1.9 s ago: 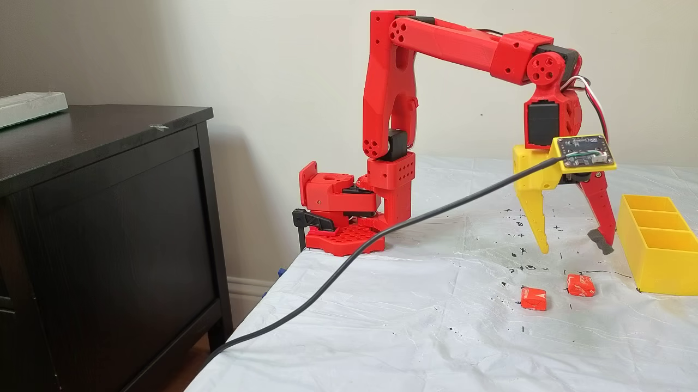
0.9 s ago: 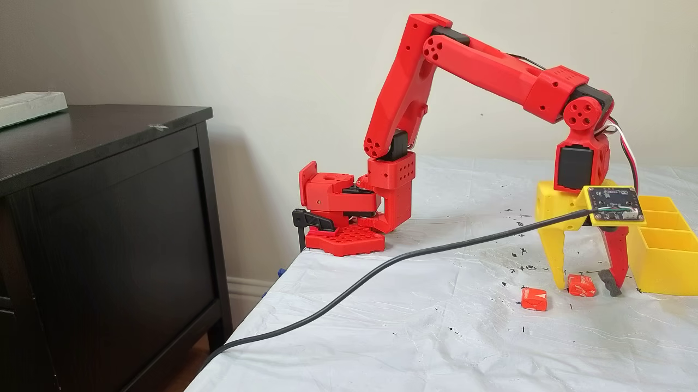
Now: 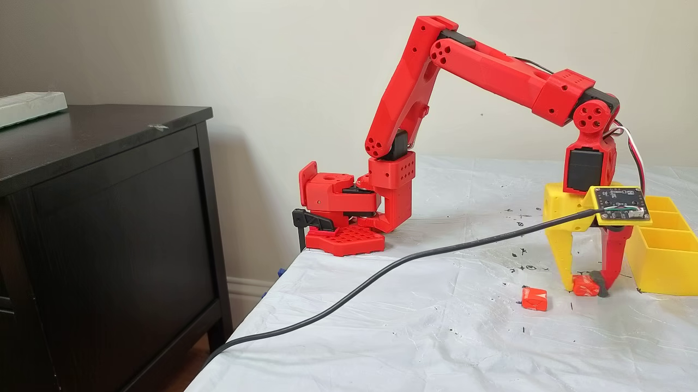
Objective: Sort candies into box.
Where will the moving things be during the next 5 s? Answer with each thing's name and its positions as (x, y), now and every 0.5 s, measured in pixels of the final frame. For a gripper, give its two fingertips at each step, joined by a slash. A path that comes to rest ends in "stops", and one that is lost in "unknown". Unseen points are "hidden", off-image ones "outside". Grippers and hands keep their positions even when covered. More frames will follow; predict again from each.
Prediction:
red wrapped candy: (586, 285) (602, 247) (619, 214) (636, 208) (654, 202) hidden hidden hidden hidden hidden hidden
red and yellow gripper: (570, 291)/(602, 295) (588, 253)/(618, 254) (606, 221)/(635, 219) (624, 216)/(653, 211) (643, 210)/(671, 202) (642, 209)/(690, 180) (636, 210)/(682, 189) (614, 199)/(635, 195) (578, 212)/(601, 210) (538, 247)/(586, 244) (505, 277)/(571, 274)

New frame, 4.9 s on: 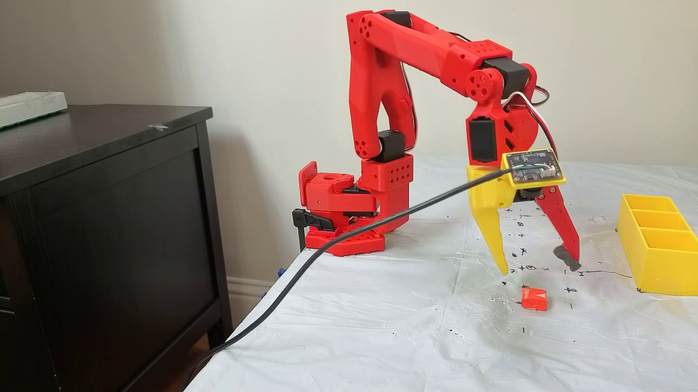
red wrapped candy: (533, 298) (533, 298) (533, 298) (533, 298) (522, 299) (570, 264) (647, 203) (668, 207) (664, 209) (674, 218) (663, 221)
red and yellow gripper: (506, 274)/(575, 270) (498, 287)/(558, 291) (497, 296)/(568, 297) (503, 302)/(574, 304) (507, 303)/(538, 307) (555, 269)/(587, 268) (635, 214)/(665, 202) (658, 217)/(686, 205) (653, 219)/(682, 208) (662, 228)/(691, 218) (650, 230)/(682, 221)

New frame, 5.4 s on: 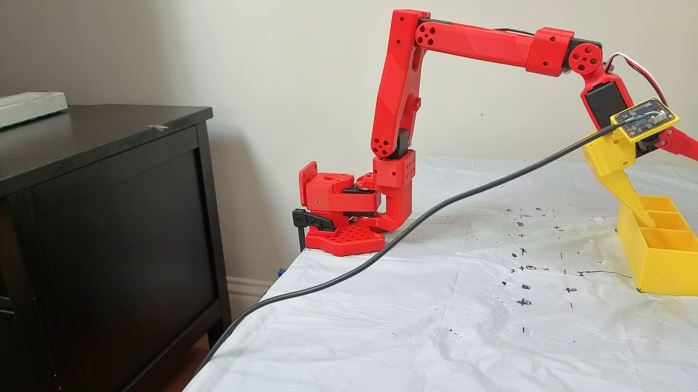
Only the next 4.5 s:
red and yellow gripper: (652, 226)/(697, 163) (649, 226)/(673, 212) (597, 203)/(607, 201) (500, 229)/(506, 227) (476, 237)/(482, 235) stops

